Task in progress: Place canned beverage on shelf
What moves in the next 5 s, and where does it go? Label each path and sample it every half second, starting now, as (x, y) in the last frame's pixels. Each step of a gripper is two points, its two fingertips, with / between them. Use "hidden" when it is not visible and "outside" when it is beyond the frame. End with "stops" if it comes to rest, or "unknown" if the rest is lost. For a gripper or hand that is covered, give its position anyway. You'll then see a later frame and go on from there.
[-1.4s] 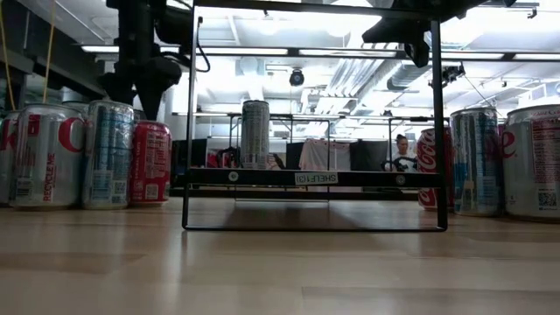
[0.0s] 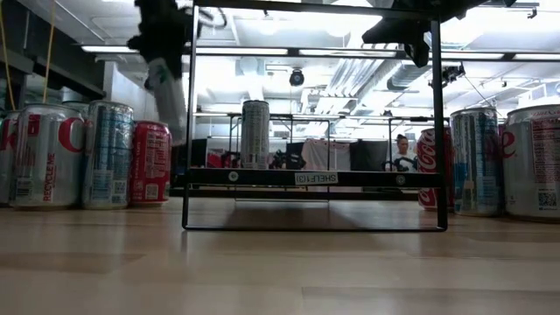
slim silver can with green palm tree: (168, 101) (200, 110) (232, 120) (252, 126) (256, 126) (258, 126) (258, 126) (258, 126) (258, 126) (265, 128) (279, 131)
robot's left gripper: (163, 80)/(173, 76) (234, 49)/(241, 38) (247, 94)/(252, 89) (252, 103)/(257, 98) (262, 93)/(268, 87) (265, 57)/(272, 47) (239, 2)/(240, 1) (215, 42)/(215, 42) (242, 103)/(242, 103) (244, 110)/(244, 110) (262, 110)/(262, 110)

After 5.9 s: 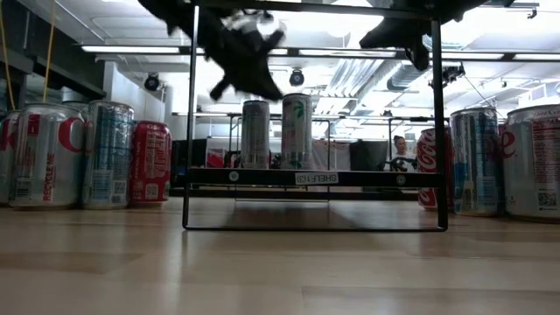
slim silver can with green palm tree: (297, 136) (297, 136) (297, 136) (297, 136) (289, 137) (288, 138) (289, 138) (289, 138) (288, 138) stops
robot's left gripper: (277, 98)/(277, 98) outside outside outside stops
robot's right gripper: (359, 48)/(359, 48) (321, 113)/(321, 113) (310, 142)/(310, 142) (308, 139)/(308, 139) (280, 135)/(280, 135) (280, 130)/(280, 130) (300, 121)/(300, 121) (312, 128)/(312, 128) (305, 132)/(305, 132) (297, 128)/(297, 128) (284, 145)/(284, 145)

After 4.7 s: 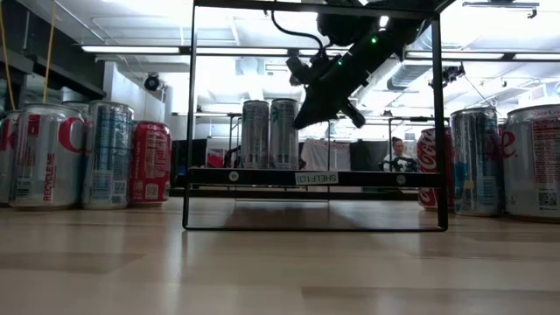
robot's left gripper: outside outside outside outside outside outside outside (218, 13)/(220, 1) (205, 31)/(212, 6) (111, 81)/(135, 74) (73, 102)/(100, 106)
robot's right gripper: (294, 126)/(294, 126) (283, 152)/(283, 152) (286, 149)/(286, 149) (295, 138)/(295, 138) (353, 31)/(353, 31) (361, 0)/(361, 0) (361, 1)/(361, 1) (361, 2)/(361, 2) (361, 3)/(361, 3) (361, 5)/(361, 5) (358, 11)/(358, 11)

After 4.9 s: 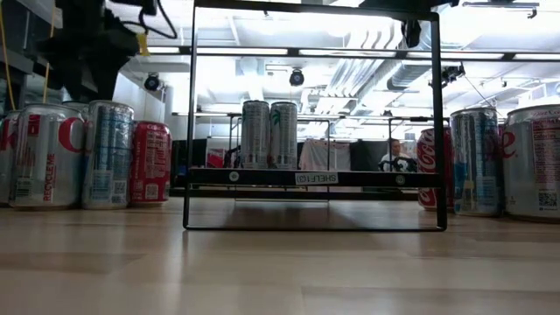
slim silver can with pink label: (74, 151) (74, 151) (74, 151) (121, 117) (169, 82) (216, 47) (252, 88) (253, 110) (254, 124) stops
robot's left gripper: (77, 99)/(103, 101) (69, 116)/(97, 120) (69, 121)/(90, 124) (76, 117)/(90, 118) (119, 74)/(133, 72) (198, 32)/(208, 21) (242, 67)/(248, 59) (248, 98)/(253, 93) (252, 100)/(259, 94) (253, 89)/(261, 80) (231, 21)/(241, 11)

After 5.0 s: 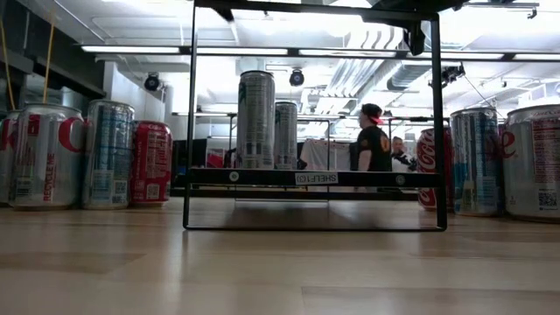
slim silver can with pink label: (255, 124) (255, 124) (255, 124) (255, 124) (260, 124) (270, 125) stops
robot's left gripper: (231, 21)/(241, 11) (216, 42)/(217, 42) (225, 81)/(225, 81) (232, 113)/(232, 113) (233, 116)/(233, 116) (243, 119)/(244, 119) (239, 117)/(239, 117) (216, 129)/(216, 129) (209, 141)/(209, 141) (228, 137)/(228, 137) (248, 125)/(248, 125)
robot's right gripper: (361, 20)/(361, 21) (360, 27)/(360, 27) (362, 33)/(362, 33) stops

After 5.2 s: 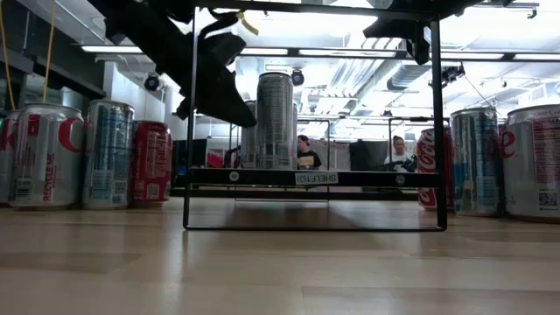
slim silver can with pink label: (275, 125) (283, 128) (291, 129) (299, 130) (305, 131) (305, 131) (305, 131) (309, 133) (312, 136) (313, 138) (314, 140)
robot's left gripper: (250, 125)/(250, 125) (262, 114)/(262, 114) (278, 114)/(278, 114) (259, 77)/(259, 77) outside outside stops
robot's right gripper: (363, 35)/(363, 35) (363, 36)/(363, 36) (363, 37)/(363, 37) (350, 35)/(350, 35) (310, 95)/(310, 95) (303, 108)/(303, 108) (287, 118)/(287, 118) (300, 129)/(300, 129) (304, 135)/(304, 135) stops

